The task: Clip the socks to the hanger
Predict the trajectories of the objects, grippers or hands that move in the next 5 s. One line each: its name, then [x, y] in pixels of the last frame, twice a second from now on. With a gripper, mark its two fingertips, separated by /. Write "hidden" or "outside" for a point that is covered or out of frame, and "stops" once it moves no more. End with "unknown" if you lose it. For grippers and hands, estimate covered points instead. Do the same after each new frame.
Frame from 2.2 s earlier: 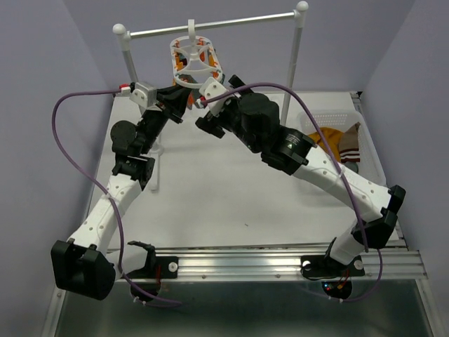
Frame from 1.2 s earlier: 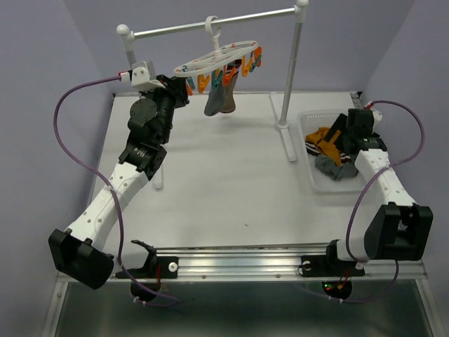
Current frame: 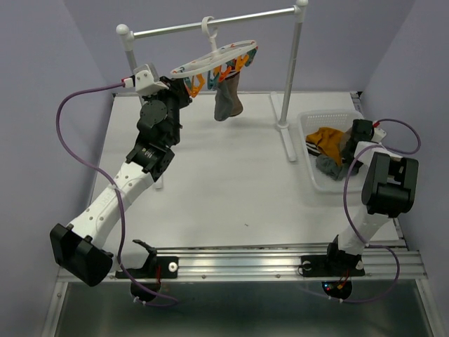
white oval clip hanger: [215, 62] [215, 62] [215, 62] [215, 62] [216, 62] [216, 62] [217, 61] [217, 61] [219, 60] [221, 58] [227, 54]
grey sock: [335, 167] [338, 162] [333, 152] [334, 127] [336, 134] [337, 142] [339, 149] [337, 153] stops
brown sock with striped cuff: [349, 143] [349, 133] [345, 135] [347, 128] [348, 135] [349, 143] [350, 150] [347, 148] [343, 149] stops
grey ankle sock: [223, 100] [222, 100] [222, 100] [221, 100] [221, 100] [221, 100] [220, 100] [224, 98] [225, 98] [225, 97] [232, 93]
brown sock with striped cuff: [234, 90] [236, 93] [235, 92] [234, 91] [235, 91] [236, 91] [236, 91] [237, 88] [239, 89] [239, 87] [246, 83]
robot's left gripper: [175, 77]/[179, 76] [176, 78]/[180, 76] [176, 78]/[179, 76] [175, 78]/[179, 76] [175, 78]/[179, 76] [180, 79]/[184, 77] [176, 77]/[180, 76] [176, 77]/[179, 76] [178, 78]/[182, 77] [178, 78]/[182, 76] [184, 79]/[188, 78]
robot's right gripper: [349, 158]/[357, 164] [354, 143]/[354, 143] [339, 128]/[339, 128] [344, 107]/[344, 108] [345, 123]/[345, 123] [356, 91]/[356, 91] [352, 126]/[354, 127] [345, 124]/[371, 129] [327, 158]/[347, 146] [330, 147]/[338, 124] [330, 162]/[330, 141]

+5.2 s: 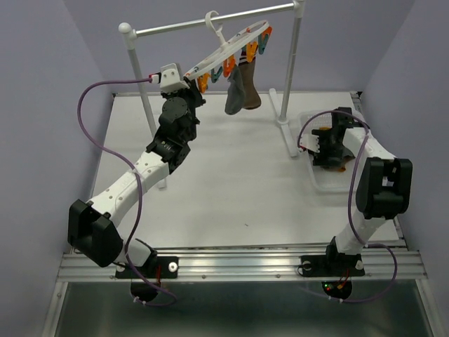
white oval clip hanger: [229, 52] [230, 53] [231, 53] [232, 54] [235, 54] [239, 55] [241, 55] [241, 55] [240, 55] [237, 55] [234, 55]
grey sock: [335, 156] [331, 136] [327, 113] [285, 114] [244, 118] [232, 118] [225, 120] [220, 121] stops
grey ankle sock: [235, 92] [238, 92] [239, 94] [240, 95] [241, 94] [243, 94] [245, 96] [243, 96] [241, 97] [239, 96] [237, 96]
brown sock with striped cuff: [249, 81] [251, 81] [253, 84] [252, 84] [255, 86] [258, 88] [259, 90] [260, 90] [258, 91] [255, 89] [252, 87]
robot's left gripper: [188, 80]/[191, 79] [189, 80]/[192, 79] [191, 78]/[195, 77] [191, 77]/[195, 76] [197, 78]/[200, 77] [202, 79]/[206, 78] stops
robot's right gripper: [327, 165]/[326, 144] [329, 156]/[329, 155] [332, 113]/[332, 112] [281, 92]/[282, 92] [240, 105]/[240, 105] [232, 100]/[232, 100] [222, 104]/[222, 104] [213, 110]/[214, 109] [212, 108]/[212, 107] stops

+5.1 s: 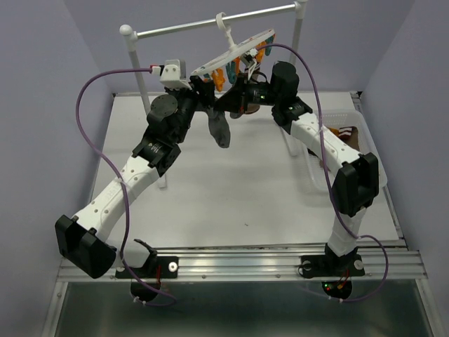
white oval clip hanger: [234, 55] [228, 56] [218, 58] [223, 58] [224, 58] [223, 58] [222, 58] [221, 58] [218, 58] stops
grey sock: [218, 124] [218, 123] [205, 121] [213, 119] [220, 126] [226, 124] [222, 121] hidden hidden hidden [189, 119]
grey ankle sock: [237, 95] [229, 93] [211, 77] [200, 81] [203, 90] [201, 86] [200, 88] [205, 81] [215, 84] [221, 86] [220, 86]
brown sock with striped cuff: [251, 87] [234, 97] [223, 80] hidden hidden hidden hidden hidden [235, 81] stops
robot's left gripper: [198, 81]/[213, 80] [194, 85]/[220, 85] [187, 92]/[214, 93] [184, 94]/[211, 94] [188, 110]/[214, 115] [223, 112]/[243, 127] [245, 107]/[266, 120] [223, 98]/[249, 103] [210, 96]/[237, 100] [196, 93]/[223, 94] [191, 91]/[219, 91]
robot's right gripper: [211, 106]/[211, 106] [210, 105]/[211, 103] [219, 117]/[231, 109] [244, 110]/[265, 105] [274, 104]/[299, 107] [282, 85]/[307, 91] [278, 88]/[302, 93] [265, 89]/[288, 87] [258, 80]/[278, 60] [244, 77]/[257, 51] [242, 73]/[256, 49]

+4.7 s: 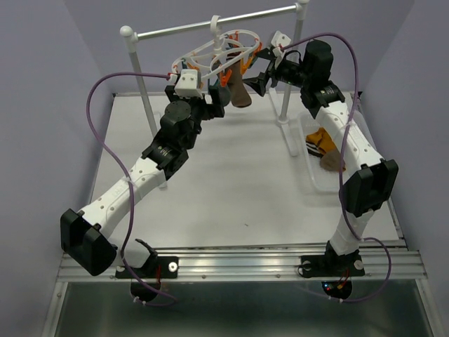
grey sock: hidden [191, 119] [198, 117] [200, 119] [196, 117] [189, 112] [184, 106] [183, 107] [185, 109] [187, 111] [188, 112]
grey ankle sock: [222, 87] [218, 86] [214, 86] [212, 87] [213, 87] [217, 88] stops
brown sock with striped cuff: [238, 82] [232, 80] [227, 77] [223, 77] [225, 77] [231, 78] [235, 80] [235, 80] [235, 80] stops
robot's left gripper: [193, 91]/[221, 92] [191, 95]/[218, 97] [180, 102]/[208, 102] [179, 103]/[207, 101] [169, 100]/[196, 96] [176, 107]/[203, 111] [173, 116]/[200, 124] [166, 119]/[193, 123] [166, 122]/[193, 126] [162, 120]/[190, 123] [161, 118]/[188, 121]
robot's right gripper: [242, 80]/[254, 55] [244, 69]/[260, 50] [234, 78]/[248, 68] [226, 78]/[241, 72] [236, 85]/[254, 81] [278, 108]/[302, 113] [331, 127]/[353, 140] [327, 144]/[346, 154] [327, 140]/[342, 147] [337, 146]/[353, 155] [332, 153]/[343, 159]

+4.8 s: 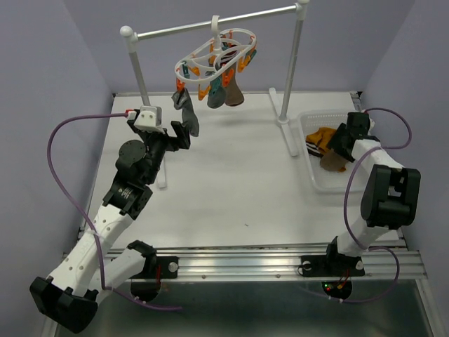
white oval clip hanger: [216, 58] [216, 58] [216, 58] [217, 58] [217, 58] [225, 54] stops
grey sock: [187, 111] [189, 112] [189, 113] [191, 114] [193, 115] hidden hidden hidden [231, 117] [230, 121] [217, 122]
brown sock with striped cuff: [342, 150] [341, 150] [339, 147] [340, 124] [305, 109] [287, 105] [283, 110] [285, 120] [277, 128] [254, 131] [241, 141]
grey ankle sock: [216, 88] [217, 88] [215, 88] [215, 88] [214, 87] [222, 76] [223, 74] [216, 80] [212, 86] [211, 89] [206, 88]
brown sock with striped cuff: [232, 79] [231, 78] [230, 77] [230, 77] [228, 77] [229, 63] hidden hidden hidden hidden hidden
robot's left gripper: [160, 118]/[188, 121] [162, 118]/[189, 121] [162, 117]/[190, 121] [182, 116]/[206, 128] [201, 119]/[222, 127] [235, 109]/[250, 113] [235, 124]/[251, 128] [244, 172]/[260, 167] [236, 190]/[246, 174] [242, 185]/[242, 164] [233, 182]/[230, 161]
robot's right gripper: [332, 148]/[346, 156] [333, 156]/[340, 160] [336, 153]/[336, 153] [343, 113]/[343, 113] [319, 91]/[319, 91] [297, 84]/[297, 84] [297, 83]/[297, 83] [300, 98]/[300, 98] [288, 109]/[288, 109] [262, 112]/[262, 112] [243, 125]/[243, 125]

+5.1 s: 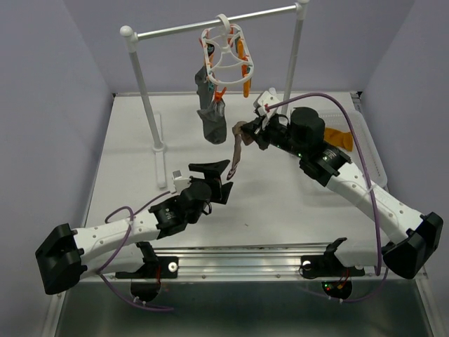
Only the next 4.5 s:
grey sock: [214, 122] [216, 123] [202, 120] [202, 117] [193, 113] [191, 110] [190, 107] [191, 108] [194, 112] [197, 111]
brown sock with striped cuff: [239, 144] [233, 150] [237, 156] [240, 157] [239, 154] [237, 156] [223, 150] [201, 144] [188, 145] [180, 121]
grey ankle sock: [205, 87] [213, 87] [214, 88] [219, 86] [219, 88] [222, 87] [224, 86] [222, 87] stops
brown sock with striped cuff: hidden [221, 76] [222, 73] [232, 75] [232, 77] [238, 79] [240, 79] [237, 79] [234, 77] [234, 77]
robot's left gripper: [230, 182]/[228, 161] [226, 181]/[225, 160] [228, 175]/[227, 154] [236, 173]/[235, 153] [238, 171]/[238, 158] [231, 160]/[231, 160] [218, 116]/[218, 116] [211, 124]/[211, 124] [193, 122]/[193, 122] [178, 84]/[178, 84]
robot's right gripper: [241, 127]/[241, 127] [235, 139]/[235, 139] [234, 145]/[234, 145] [235, 145]/[235, 145] [236, 143]/[236, 143] [239, 147]/[239, 147] [234, 167]/[245, 140] [233, 128]/[253, 113] [234, 104]/[257, 98] [238, 95]/[261, 92]

